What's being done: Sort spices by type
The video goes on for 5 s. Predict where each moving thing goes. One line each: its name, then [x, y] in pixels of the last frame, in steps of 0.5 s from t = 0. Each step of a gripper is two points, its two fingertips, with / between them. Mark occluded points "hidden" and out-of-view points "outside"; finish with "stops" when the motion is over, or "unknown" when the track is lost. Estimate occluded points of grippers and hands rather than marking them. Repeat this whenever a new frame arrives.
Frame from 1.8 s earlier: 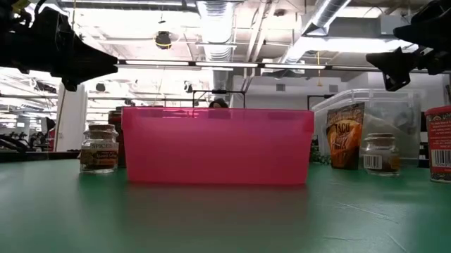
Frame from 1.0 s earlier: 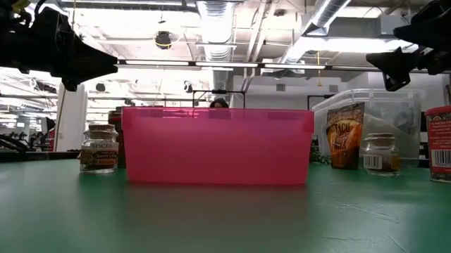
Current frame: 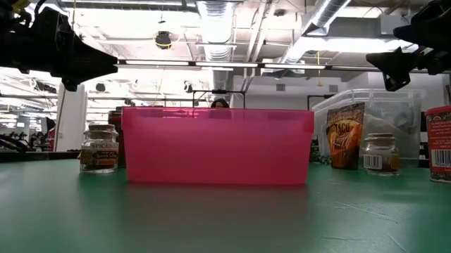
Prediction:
robot's left gripper: [116, 76]/[116, 70] [116, 77]/[116, 69] [112, 49]/[106, 39] [119, 33]/[114, 22] [123, 36]/[119, 25] [120, 32]/[118, 22] [120, 36]/[117, 27] [120, 34]/[117, 26] [120, 35]/[117, 25] [129, 40]/[131, 34] [128, 51]/[128, 47]
robot's right gripper: [394, 35]/[368, 58] [394, 35]/[367, 58] outside/[368, 17] [379, 9]/[358, 36] [344, 54]/[339, 68] [365, 99]/[345, 100] [389, 131]/[360, 128] [391, 159]/[364, 153] [359, 140]/[344, 139] [273, 83]/[270, 85] [220, 114]/[218, 113]

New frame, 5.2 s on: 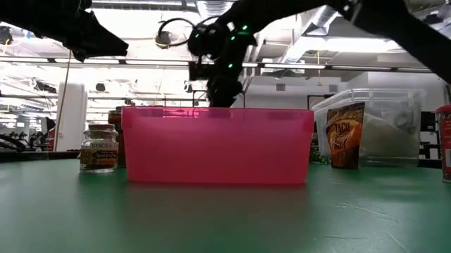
pink plastic bin: [218, 145] [218, 145] [218, 145] [218, 145] [218, 145] [218, 145] [224, 146] [232, 146] stops
glass jar labelled Spices: [99, 149] [99, 149] [99, 149] [100, 149] [103, 149] [106, 148] [111, 149] [113, 149] [111, 149] stops
robot's left gripper: [127, 52]/[128, 47] [127, 52]/[128, 48] [121, 46]/[122, 41] [119, 49]/[119, 44] [119, 49]/[119, 43] stops
robot's right gripper: [210, 127]/[208, 126] [205, 143]/[203, 141] [194, 99]/[191, 98] [129, 39]/[124, 48] [88, 79]/[91, 86] [86, 116]/[90, 117] [98, 127]/[102, 126] [111, 130]/[113, 128] [108, 125]/[109, 124] stops

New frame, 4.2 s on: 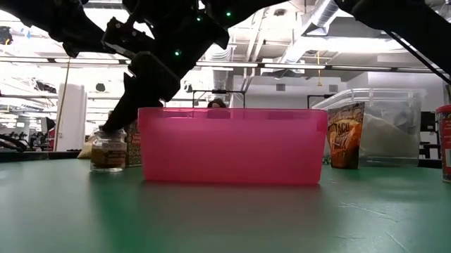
pink plastic bin: [232, 146] [232, 146] [232, 146] [233, 146] [235, 146] [237, 146] [253, 146] stops
glass jar labelled Spices: [109, 149] [108, 149] [107, 149] [105, 148] [106, 148] [107, 148] [105, 143] [161, 121] hidden hidden hidden
robot's right gripper: [109, 126]/[110, 125] [109, 125]/[112, 126] [107, 122]/[108, 122] [108, 122]/[110, 122] [104, 113]/[107, 116] [101, 136]/[105, 137] [100, 138]/[103, 138] [153, 77]/[155, 80] [199, 100]/[201, 102] [215, 119]/[218, 119] [227, 138]/[232, 137]

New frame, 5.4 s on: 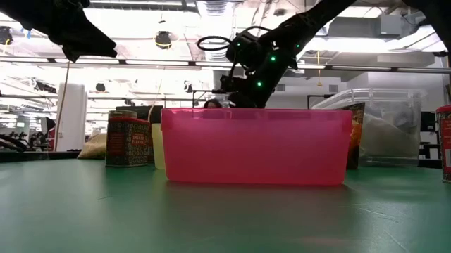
pink plastic bin: [256, 146] [256, 146] [256, 146] [243, 146] [222, 146] [217, 145] stops
patterned smoked paprika tin: [129, 142] [129, 142] [129, 142] [129, 142] [129, 142] [129, 142] [129, 142] [129, 142] [129, 142] [129, 142] [129, 133]
robot's left gripper: [117, 53]/[116, 47] [116, 55]/[115, 49] [116, 55]/[116, 49] [117, 55]/[116, 49] [117, 53]/[117, 46] [117, 53]/[117, 47] [129, 70]/[128, 64] [130, 94]/[135, 81] [124, 122]/[138, 113] [129, 129]/[141, 130] [131, 129]/[135, 130]
robot's right gripper: [225, 137]/[231, 136] [237, 90]/[238, 93] [318, 95]/[309, 99] [335, 126]/[326, 128] [303, 125]/[298, 128] [290, 127]/[288, 128] [292, 118]/[291, 116] [269, 105]/[273, 102] [264, 46]/[270, 47] [260, 49]/[266, 49] [259, 48]/[265, 48]

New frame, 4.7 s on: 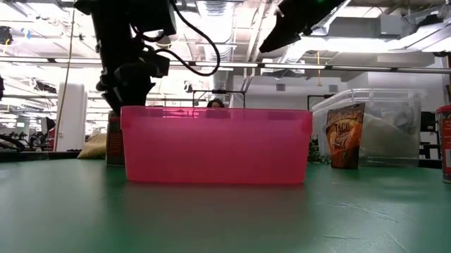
patterned smoked paprika tin: [129, 142] [130, 127] [137, 108] [166, 86] [184, 87] [195, 95] [204, 106] [211, 114] hidden hidden hidden
robot's left gripper: [132, 128]/[142, 129] [127, 130]/[130, 130] [140, 92]/[143, 88] [164, 75]/[174, 66] [174, 78]/[187, 68] [184, 88]/[195, 81] [197, 98]/[208, 93] [203, 116]/[214, 114] [201, 123]/[213, 124] [201, 128]/[214, 129] [201, 127]/[216, 128]
robot's right gripper: [260, 49]/[265, 49] [260, 50]/[266, 49] [261, 50]/[266, 50] [260, 50]/[266, 50] [261, 51]/[267, 52] [262, 53]/[268, 53] [263, 69]/[268, 66] [272, 65]/[275, 63] [280, 61]/[283, 60] stops

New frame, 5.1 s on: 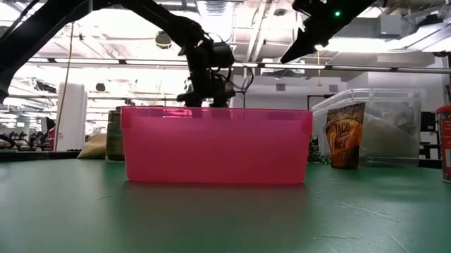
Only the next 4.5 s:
robot's left gripper: [204, 122]/[218, 122] [225, 112]/[235, 110] [225, 115]/[236, 108] [220, 123]/[232, 119] [216, 130]/[229, 128] [218, 125]/[231, 124] [187, 99]/[181, 99] [173, 114]/[151, 113] [160, 129]/[136, 128] [162, 129]/[140, 129]

